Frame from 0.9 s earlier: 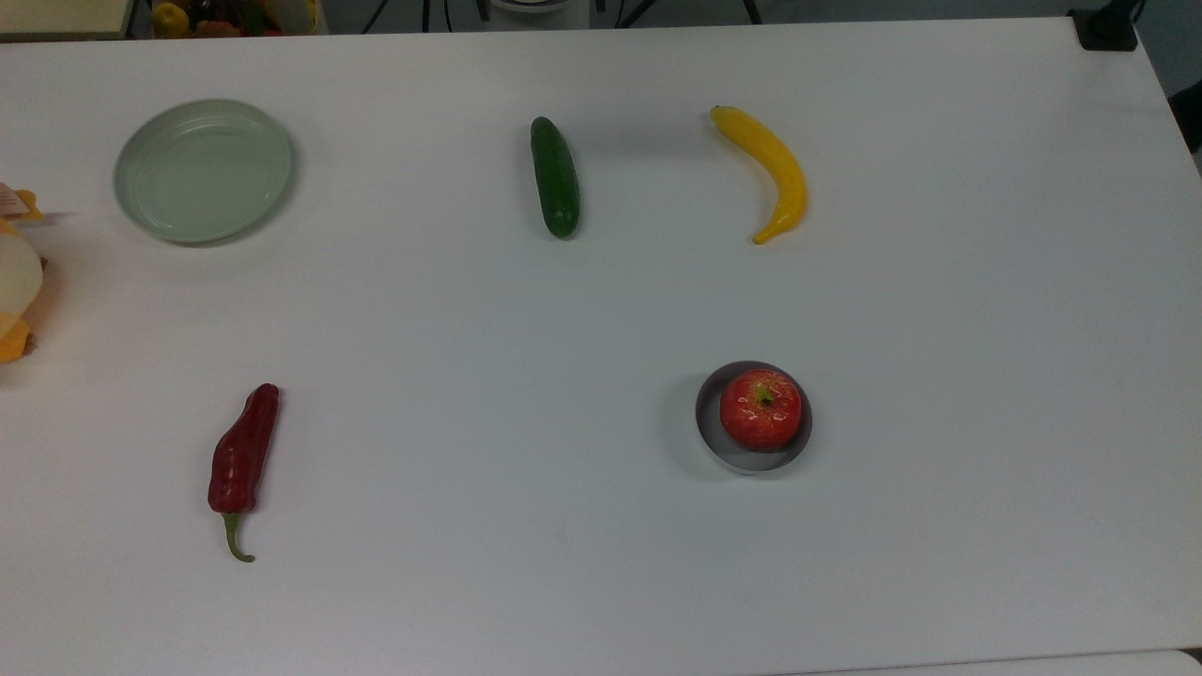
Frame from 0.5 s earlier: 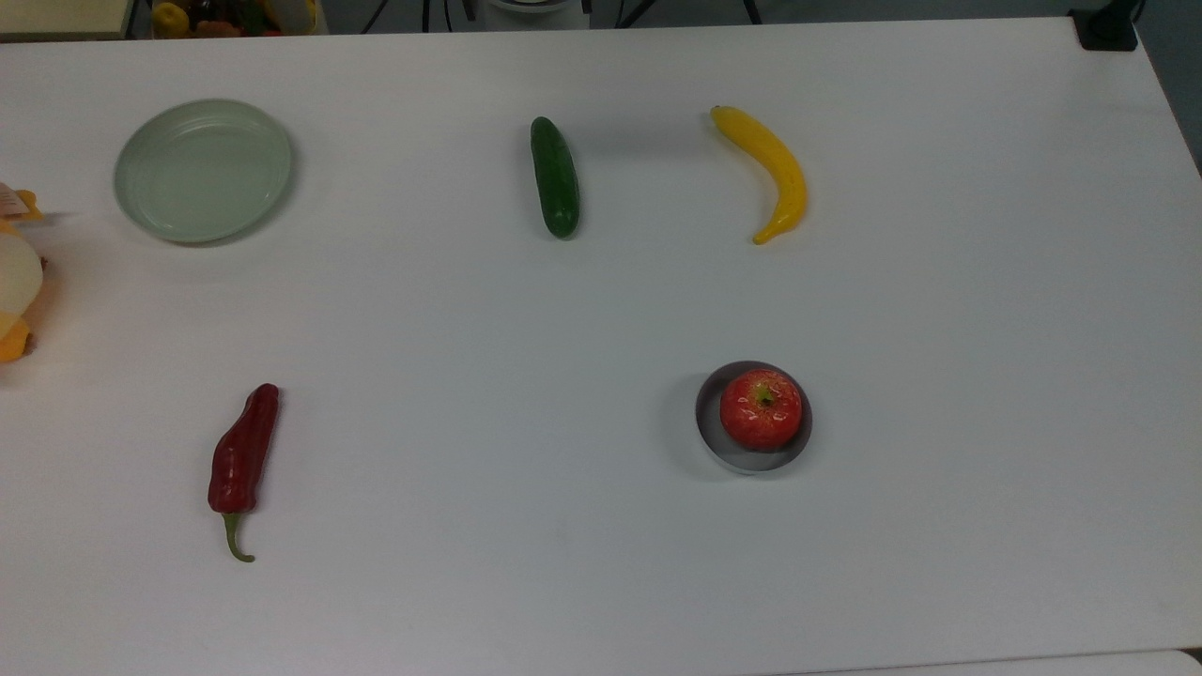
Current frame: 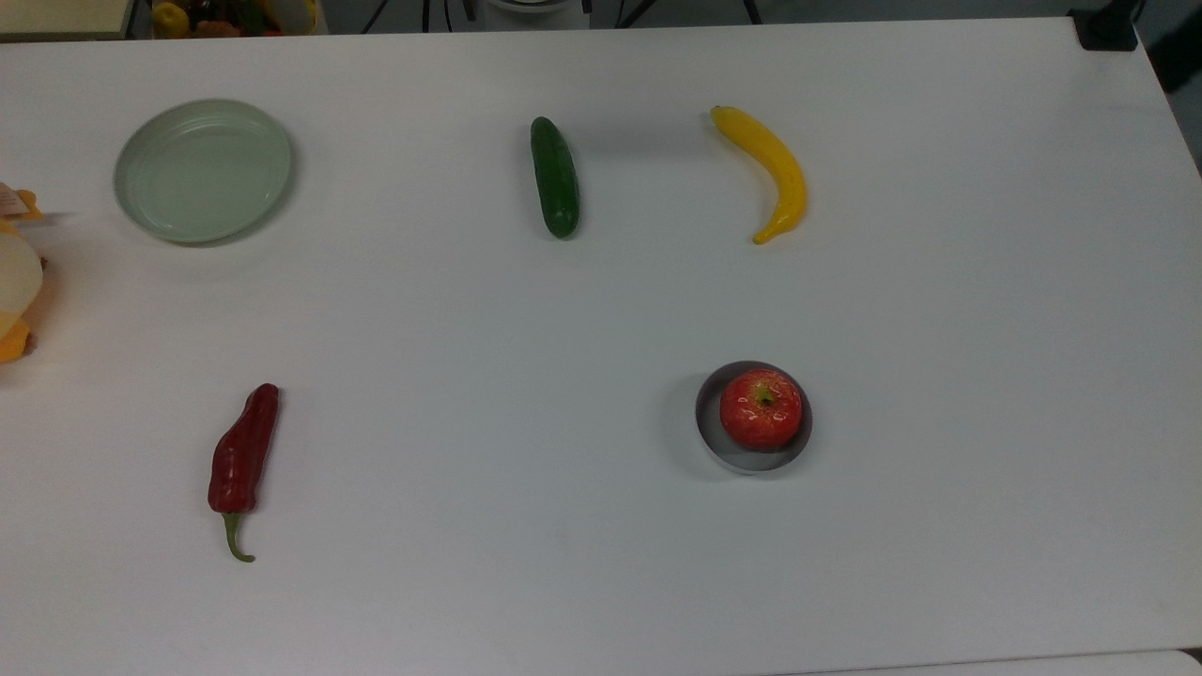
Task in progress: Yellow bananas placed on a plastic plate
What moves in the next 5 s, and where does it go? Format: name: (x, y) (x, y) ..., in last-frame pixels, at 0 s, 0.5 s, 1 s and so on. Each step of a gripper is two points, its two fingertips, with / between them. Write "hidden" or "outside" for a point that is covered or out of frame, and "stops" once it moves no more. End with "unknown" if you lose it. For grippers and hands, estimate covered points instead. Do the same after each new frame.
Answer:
yellow banana: (772, 171) (772, 171) (772, 171) (772, 171) (772, 171) (772, 171) (772, 171) (772, 171) (766, 171) (758, 171) (674, 159)
black two-finger gripper: (471, 23)/(586, 13) (477, 32)/(473, 0) (502, 30)/(473, 0) (527, 42)/(502, 19) (576, 54)/(604, 15) (676, 92)/(751, 53) (724, 138)/(798, 103) (734, 162)/(797, 132) (752, 164)/(784, 147) (749, 163)/(777, 150) (672, 143)/(705, 136)

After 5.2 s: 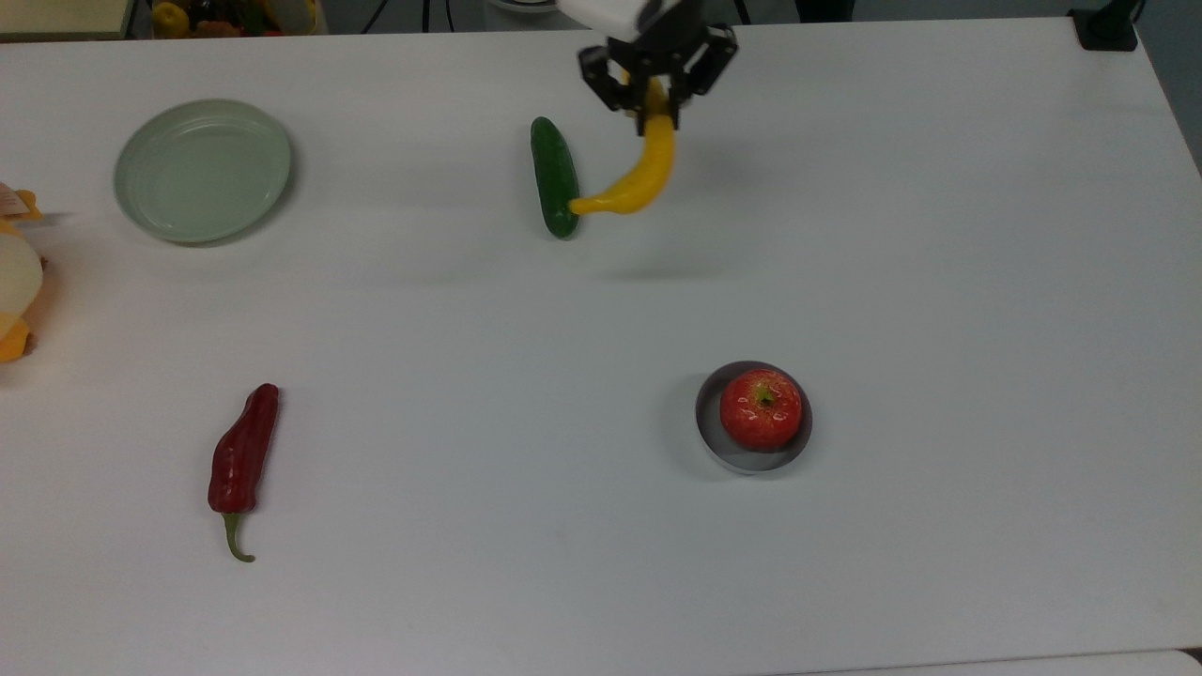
yellow banana: (640, 154) (486, 105) (324, 96) (234, 136) (195, 186) (199, 191) (203, 183) stops
black two-finger gripper: (640, 135)/(676, 130) (490, 84)/(531, 79) (325, 72)/(368, 68) (234, 108)/(273, 103) (195, 163)/(233, 163) (198, 180)/(236, 177) (177, 162)/(241, 152) outside outside outside outside

